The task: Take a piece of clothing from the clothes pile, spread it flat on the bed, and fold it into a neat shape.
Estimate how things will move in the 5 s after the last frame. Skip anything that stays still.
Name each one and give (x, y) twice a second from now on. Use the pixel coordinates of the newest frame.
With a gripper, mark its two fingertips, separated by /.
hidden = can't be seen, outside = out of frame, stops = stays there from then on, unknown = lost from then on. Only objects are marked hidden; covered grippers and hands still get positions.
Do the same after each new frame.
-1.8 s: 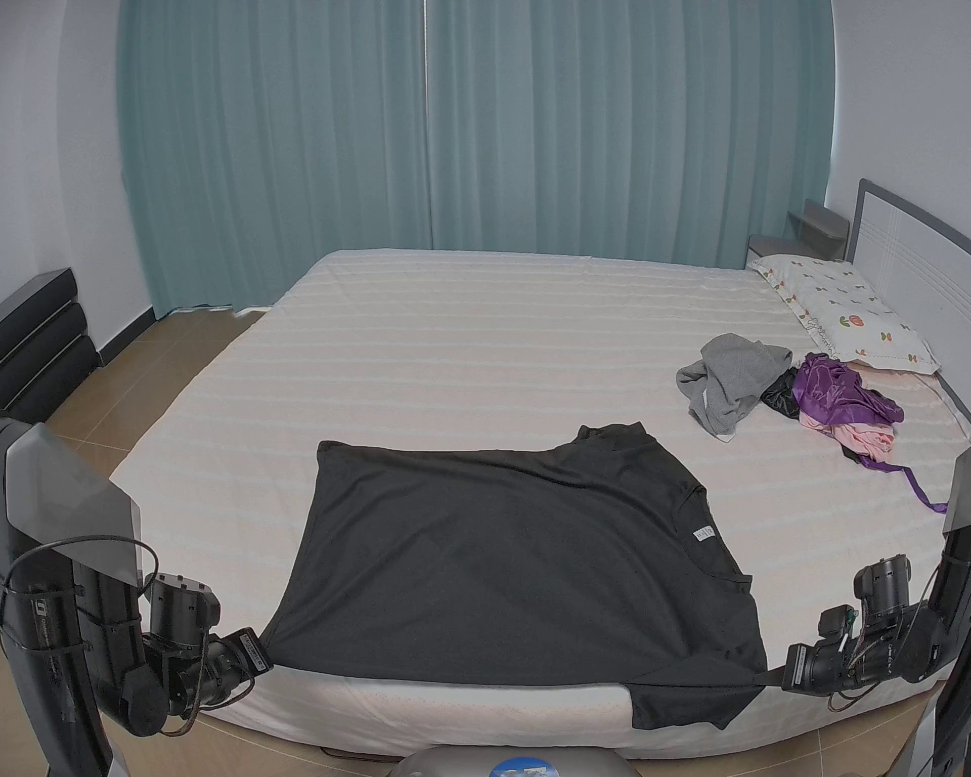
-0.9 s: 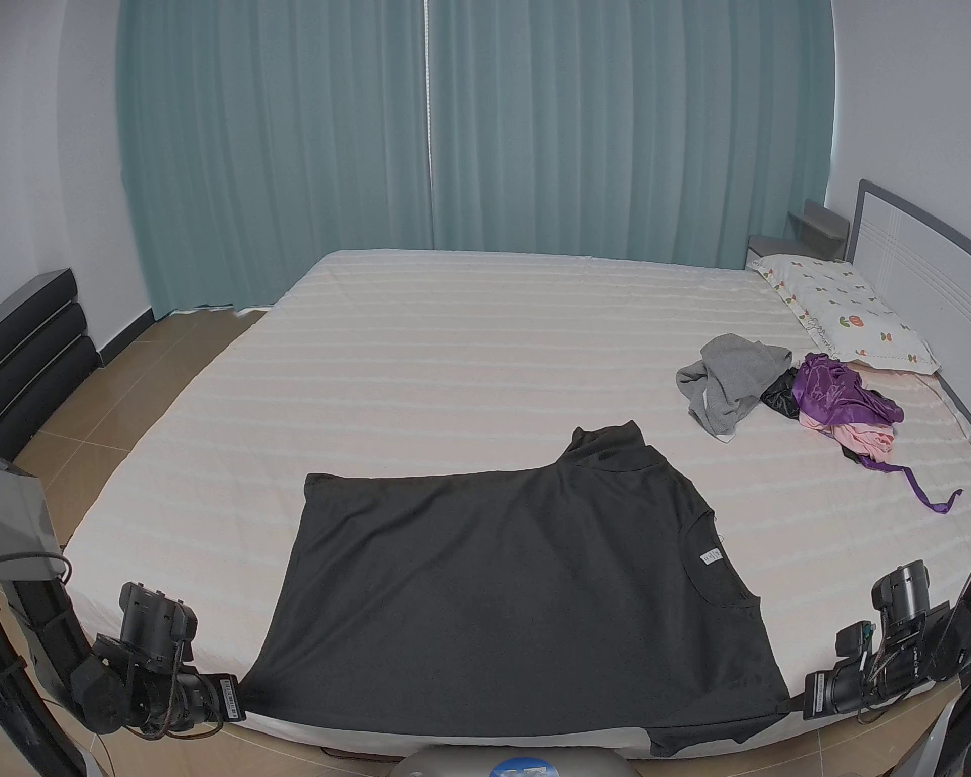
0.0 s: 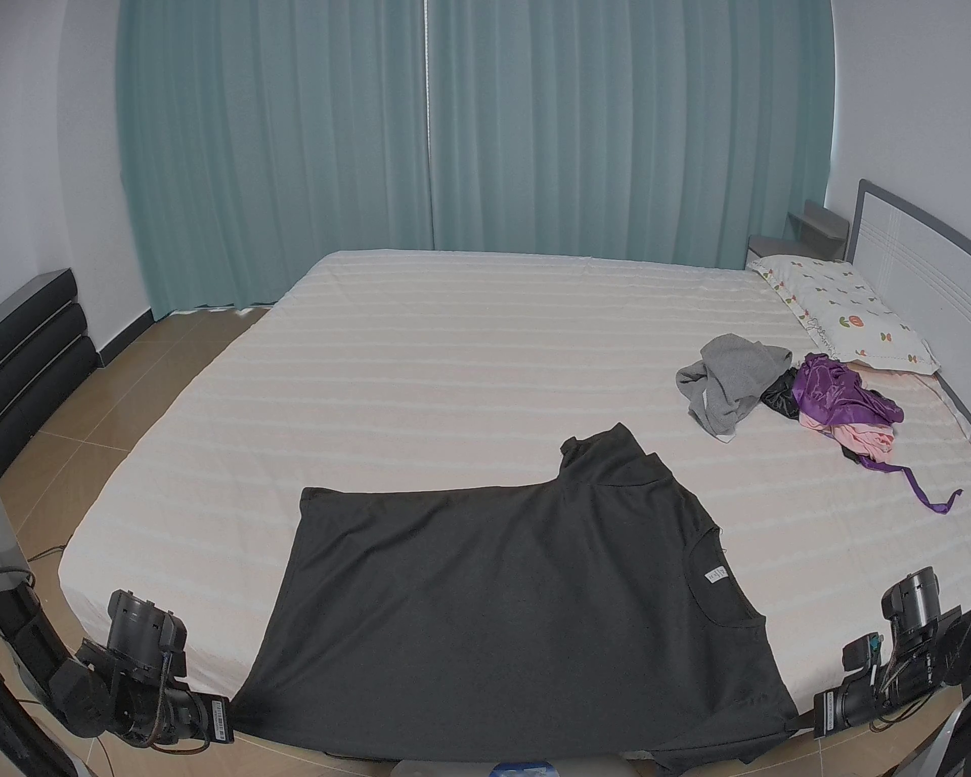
black T-shirt: (529, 618) (529, 626) (527, 613) (523, 596) (522, 593) stops
robot's left gripper: (215, 714)/(219, 715) (208, 731)/(211, 732) (204, 686)/(208, 686) (212, 636)/(215, 636) (220, 623)/(223, 622) (204, 639)/(208, 638) (215, 630)/(219, 630) (239, 608)/(242, 608) (235, 594)/(239, 593) (240, 598)/(244, 597) (257, 602)/(261, 602)
robot's right gripper: (789, 725)/(792, 724) (792, 735)/(795, 733) (798, 704)/(800, 703) (791, 637)/(794, 637) (788, 615)/(791, 615) (792, 637)/(795, 637) (785, 621)/(788, 621) (765, 596)/(768, 596) (754, 600)/(757, 600) (751, 592)/(753, 592) (737, 588)/(739, 588)

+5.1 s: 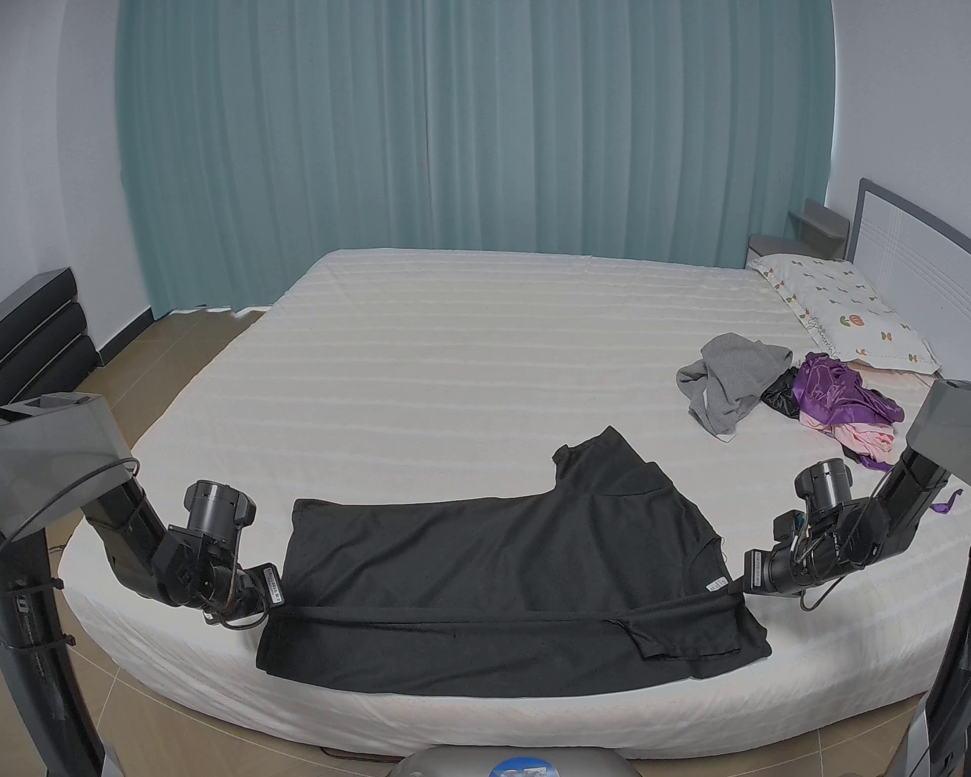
black T-shirt: (519, 587) (519, 587) (519, 587) (519, 601) stops
robot's left gripper: (262, 602)/(265, 601) (244, 619)/(301, 596) (238, 594)/(287, 556) (241, 592)/(286, 551) (252, 569)/(297, 528) (276, 499)/(319, 466) (283, 522)/(326, 492) (302, 515)/(304, 513) (283, 502)/(285, 499) stops
robot's right gripper: (732, 589)/(734, 590) (701, 585)/(749, 598) (704, 565)/(745, 591) (703, 566)/(742, 593) (702, 562)/(740, 593) (696, 564)/(733, 594) (693, 572)/(730, 600) (692, 573)/(730, 601) (689, 577)/(728, 604) (685, 526)/(725, 557) (646, 466)/(690, 495)

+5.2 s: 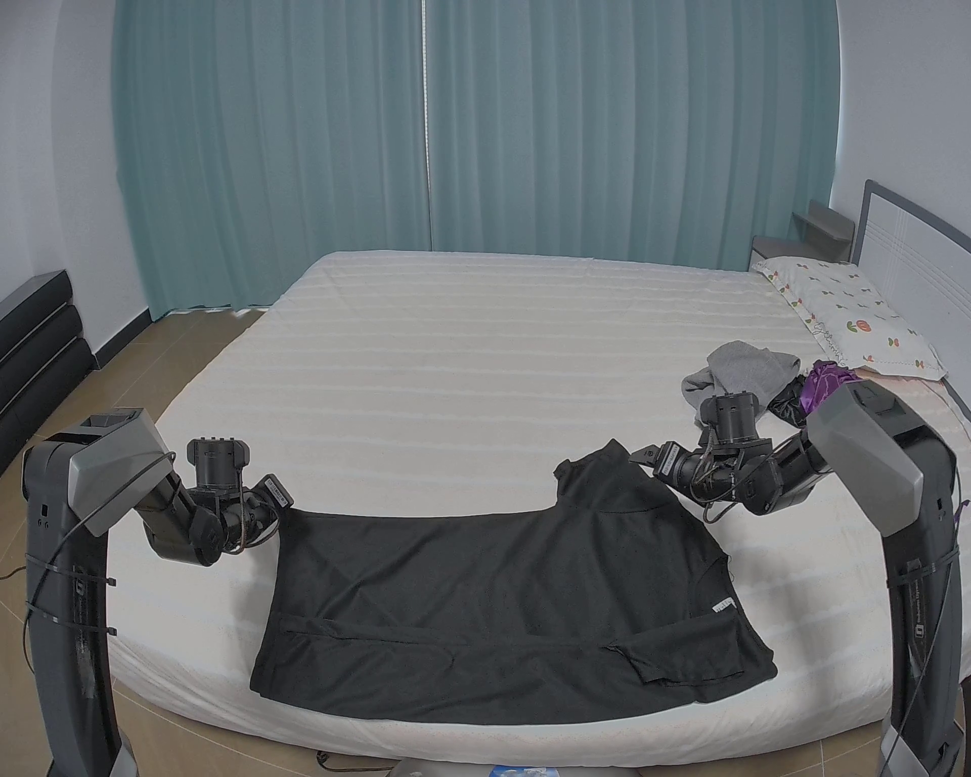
robot's left gripper: (280, 505)/(282, 503) (281, 506)/(283, 504) (281, 506)/(283, 504) (276, 497)/(278, 495) (271, 489)/(273, 487) (267, 487)/(269, 485) (266, 503)/(269, 501) (260, 508)/(263, 506) (248, 485)/(250, 483) stops
robot's right gripper: (634, 461)/(679, 490) (629, 454)/(673, 481) (656, 476)/(658, 477) (670, 463)/(673, 465) (689, 446)/(691, 448) (702, 439)/(704, 441) (701, 456)/(703, 458) (708, 476)/(710, 478) (716, 450)/(718, 452) (697, 447)/(700, 449) (705, 431)/(707, 433)

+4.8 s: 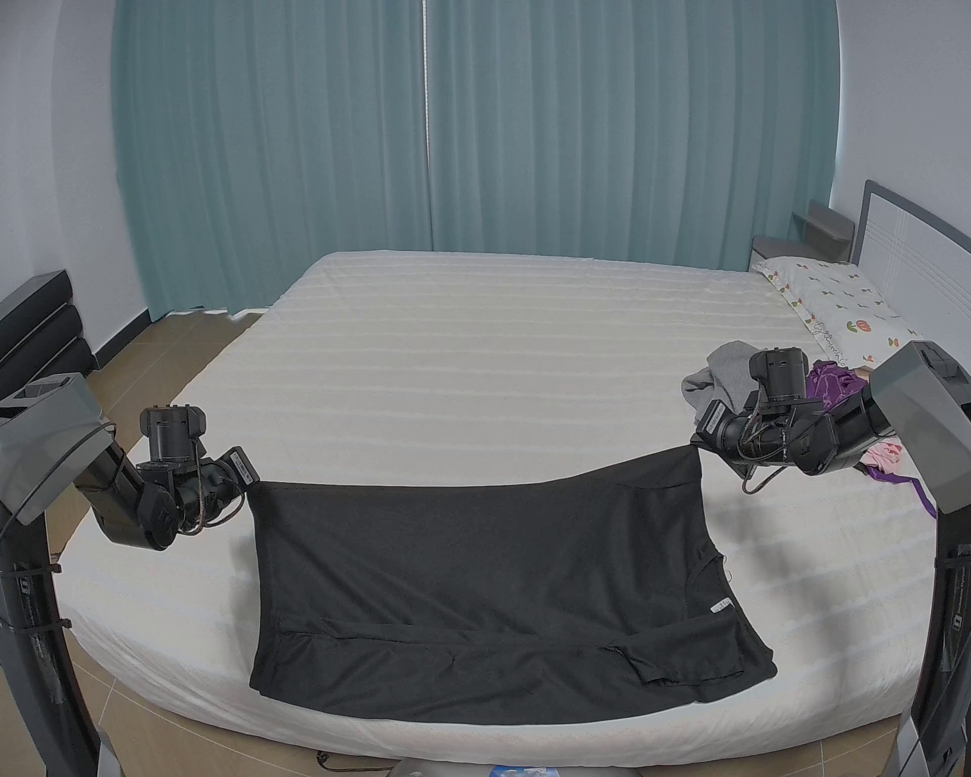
black T-shirt: (505, 590) (526, 612) (525, 615) (525, 615) (525, 615) (517, 606) (510, 589) (509, 592) (509, 600) (511, 610) (512, 621)
robot's left gripper: (245, 477)/(247, 475) (243, 485)/(246, 483) (266, 501)/(303, 471) (305, 517)/(350, 492) (320, 521)/(341, 510) (304, 499)/(307, 497) (278, 472)/(281, 470) (270, 486)/(273, 484) (266, 472)/(269, 470) (273, 495)/(276, 493) (263, 530)/(266, 528)
robot's right gripper: (696, 442)/(698, 444) (705, 445)/(707, 447) (700, 458)/(702, 460) (699, 461)/(701, 463) (698, 461)/(700, 463) (698, 460)/(700, 463) (696, 440)/(698, 443) (695, 462)/(698, 464) (697, 450)/(699, 452) (693, 479)/(695, 481) (705, 515)/(707, 518)

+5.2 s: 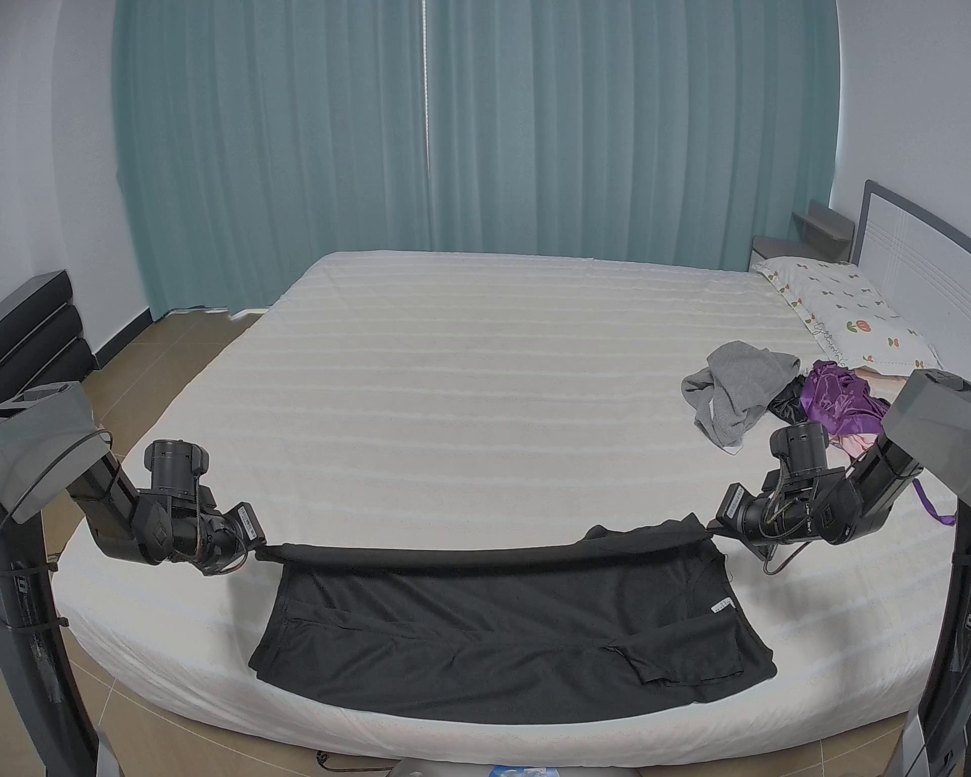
robot's left gripper: (260, 544)/(263, 542) (256, 579)/(258, 577) (253, 601)/(256, 600) (230, 608)/(281, 586) (245, 569)/(295, 541) (271, 575)/(316, 552) (279, 556)/(281, 554) (274, 542)/(276, 540) (275, 546)/(278, 544) (277, 529)/(280, 527) (284, 534)/(286, 532)
robot's right gripper: (711, 528)/(713, 530) (721, 562)/(723, 564) (723, 593)/(726, 595) (701, 587)/(748, 604) (703, 531)/(746, 560) (696, 537)/(735, 569) (695, 546)/(734, 577) (696, 525)/(734, 557) (708, 542)/(711, 545) (720, 536)/(722, 538) (724, 532)/(726, 534)

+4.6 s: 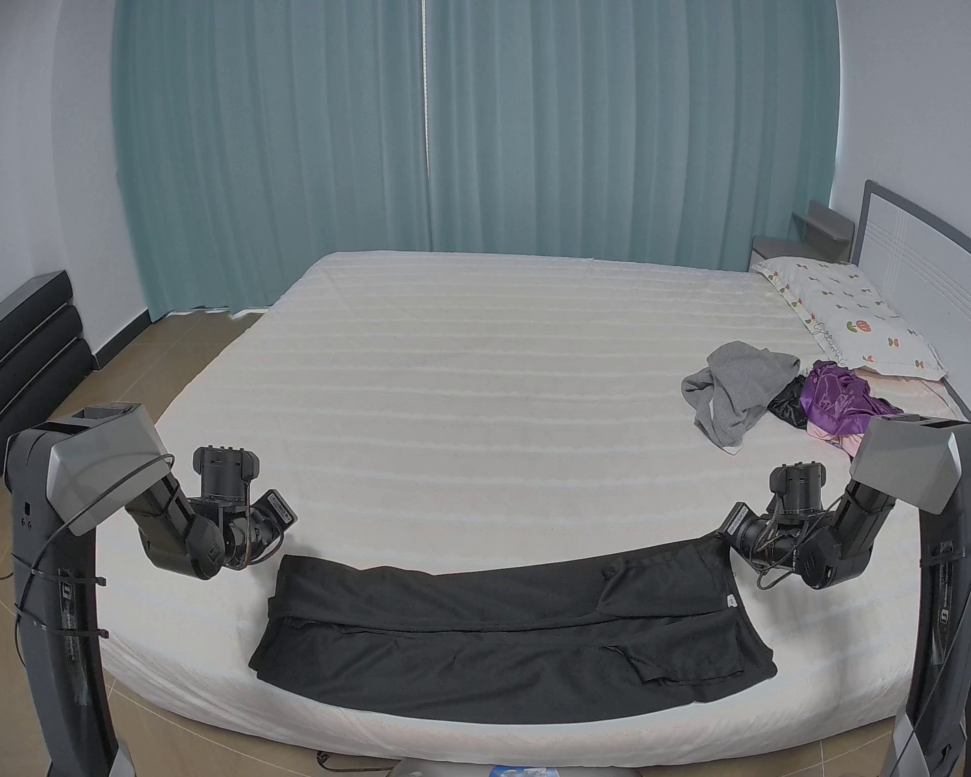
black T-shirt: (517, 633) (517, 634) (517, 634) (517, 633) (516, 623) (516, 619) (516, 618) (516, 610) (516, 598) stops
robot's left gripper: (279, 524)/(281, 522) (284, 538)/(293, 531) (275, 575)/(325, 552) (296, 559)/(299, 557) (290, 537)/(293, 535) (291, 534)/(294, 532) (264, 560)/(309, 527) (245, 612)/(289, 573) (256, 624)/(305, 590) (271, 614)/(279, 609) (259, 628)/(262, 626)
robot's right gripper: (722, 533)/(723, 535) (724, 533)/(726, 535) (723, 537)/(725, 539) (723, 537)/(725, 539) (726, 530)/(728, 532) (725, 526)/(728, 529) (714, 511)/(747, 552) (733, 539)/(761, 584) (727, 557)/(755, 602) (725, 565)/(754, 608) (724, 572)/(755, 615)

